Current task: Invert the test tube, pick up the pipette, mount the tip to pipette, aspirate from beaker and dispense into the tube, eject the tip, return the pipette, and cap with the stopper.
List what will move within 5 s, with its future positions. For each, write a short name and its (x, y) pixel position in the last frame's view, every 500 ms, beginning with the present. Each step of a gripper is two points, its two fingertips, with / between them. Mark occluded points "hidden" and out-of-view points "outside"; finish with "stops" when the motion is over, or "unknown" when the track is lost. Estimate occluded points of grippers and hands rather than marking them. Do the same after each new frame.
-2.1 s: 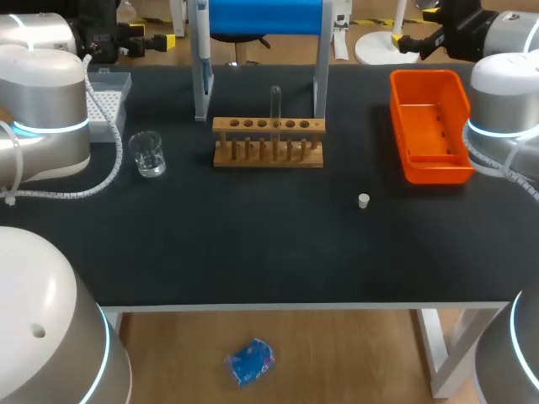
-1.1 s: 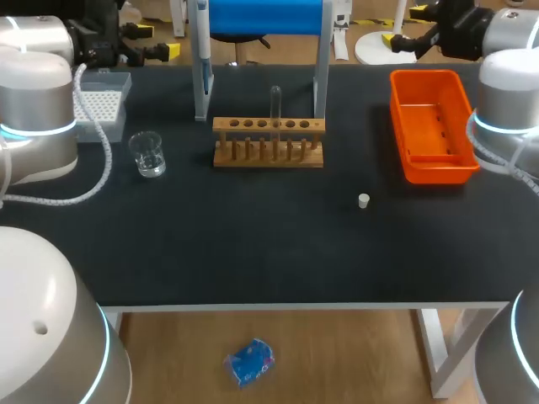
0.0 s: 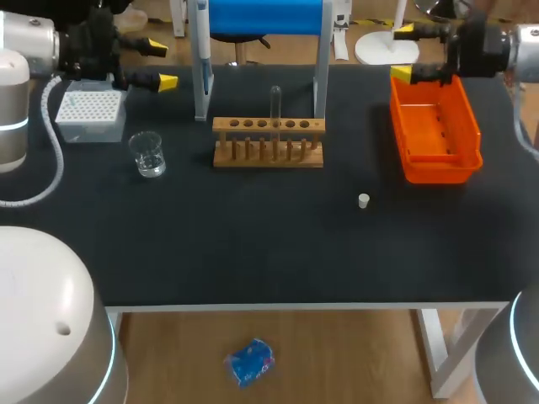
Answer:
robot's left gripper: (168, 52)/(176, 78) (186, 77)/(192, 104) (188, 79)/(195, 106) (198, 84)/(205, 110) stops
robot's right gripper: (388, 68)/(390, 37) (361, 104)/(356, 74) (346, 110)/(338, 82) (323, 117)/(316, 90) (299, 117)/(292, 89) (279, 118)/(272, 91) (267, 111)/(263, 97) (266, 107)/(264, 100) (266, 104)/(265, 98) (267, 102)/(266, 95) (267, 96)/(265, 89)

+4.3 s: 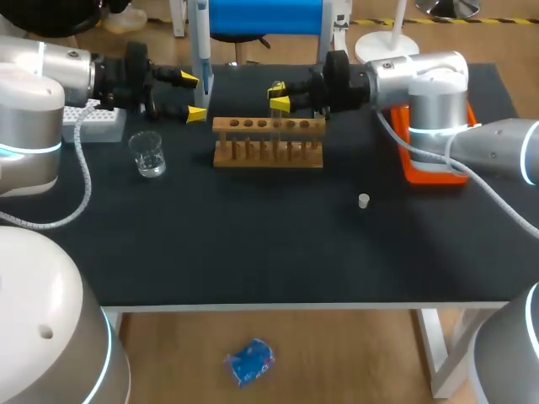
clear glass test tube: (277, 119) (277, 115) (277, 108) (276, 101) (280, 92) (284, 87) (291, 98) (296, 104) (293, 119) stops
robot's left gripper: (198, 84)/(205, 110) (198, 84)/(205, 110) (198, 84)/(205, 110) (198, 84)/(205, 110) (198, 84)/(205, 110) (199, 80)/(205, 110) (208, 70)/(211, 114) (218, 72)/(219, 121) (226, 100)/(220, 143) (240, 114)/(234, 148) (262, 121)/(263, 149)
robot's right gripper: (267, 102)/(265, 96) (267, 98)/(266, 92) (267, 90)/(265, 83) (267, 81)/(265, 74) (270, 68)/(268, 61) (274, 64)/(271, 58) (283, 76)/(280, 74) (286, 69)/(282, 69) (282, 77)/(279, 82) (281, 76)/(279, 83) (282, 83)/(280, 91)

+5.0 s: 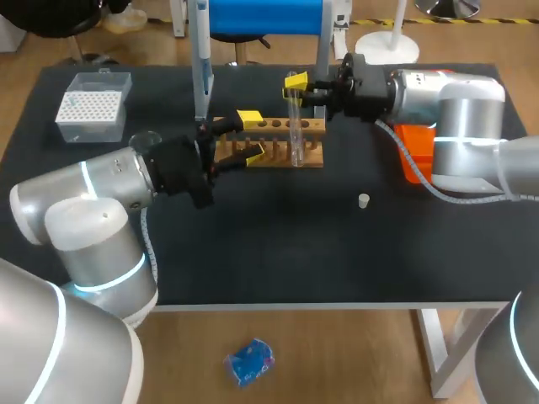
clear glass test tube: (295, 119) (290, 122) (284, 123) (278, 125) (278, 125) (277, 125) (269, 117) (261, 111) (257, 105) (268, 99) (279, 93)
robot's left gripper: (262, 121)/(263, 149) (274, 123)/(271, 151) (285, 127)/(279, 156) (288, 130)/(284, 151) (290, 137)/(287, 147) (289, 137)/(288, 144) (280, 122)/(280, 131) (273, 107)/(273, 118) (266, 93)/(266, 103) (277, 78)/(277, 87) (289, 78)/(289, 86)
robot's right gripper: (282, 83)/(280, 91) (275, 88)/(273, 95) (267, 90)/(266, 97) (263, 91)/(262, 98) (262, 91)/(261, 99) (265, 83)/(261, 99) (289, 73)/(283, 90) (311, 81)/(304, 76) (321, 101)/(315, 83) (334, 125)/(327, 95) (332, 134)/(326, 105)

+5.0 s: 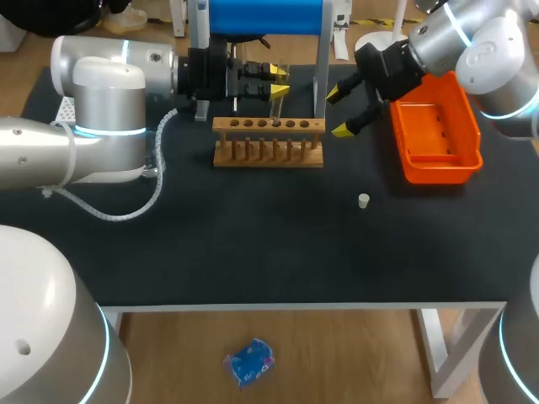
clear glass test tube: (279, 93) (278, 93) (276, 93) (276, 93) (277, 94) (277, 95) (277, 98) (276, 102) (276, 105) (275, 109) (276, 111)
robot's left gripper: (289, 78)/(289, 86) (290, 76)/(290, 84) (285, 71)/(286, 78) (284, 71)/(285, 78) (284, 72)/(285, 79) (285, 75)/(286, 82) (285, 80)/(286, 86) (284, 86)/(284, 92) (282, 89)/(283, 95) (283, 93)/(284, 99) (282, 96)/(283, 101)

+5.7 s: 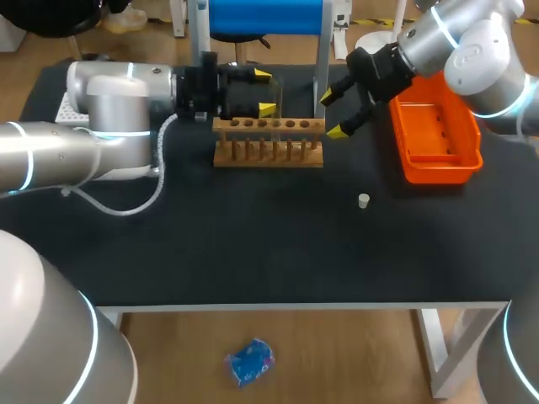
robot's left gripper: (272, 79)/(276, 104) (235, 75)/(242, 102) (199, 82)/(208, 109) (183, 86)/(196, 114) (145, 87)/(164, 110) (102, 96)/(127, 118) (98, 98)/(126, 119) (49, 100)/(83, 115) (47, 111)/(81, 124) (44, 110)/(76, 125) (43, 111)/(75, 124)
robot's right gripper: (327, 136)/(320, 108) (323, 131)/(316, 103) (323, 135)/(315, 104) (329, 149)/(321, 115) (330, 184)/(319, 152) (327, 223)/(314, 187) stops

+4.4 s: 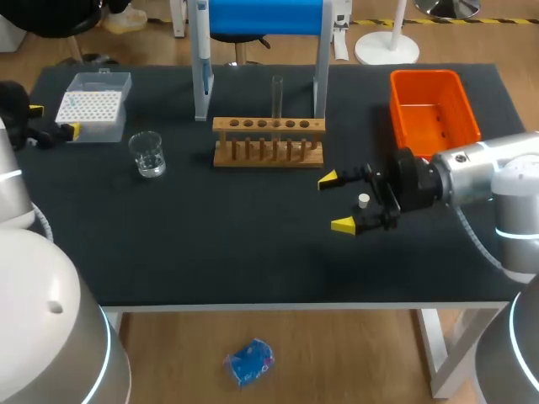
robot's left gripper: (44, 111)/(77, 125) (44, 111)/(76, 125) (41, 104)/(73, 117) (50, 97)/(80, 108) (63, 95)/(78, 101) (68, 96)/(79, 100) (71, 98)/(79, 101) (73, 100)/(77, 101) (72, 99)/(75, 100) (67, 94)/(83, 100) (70, 95)/(81, 100)

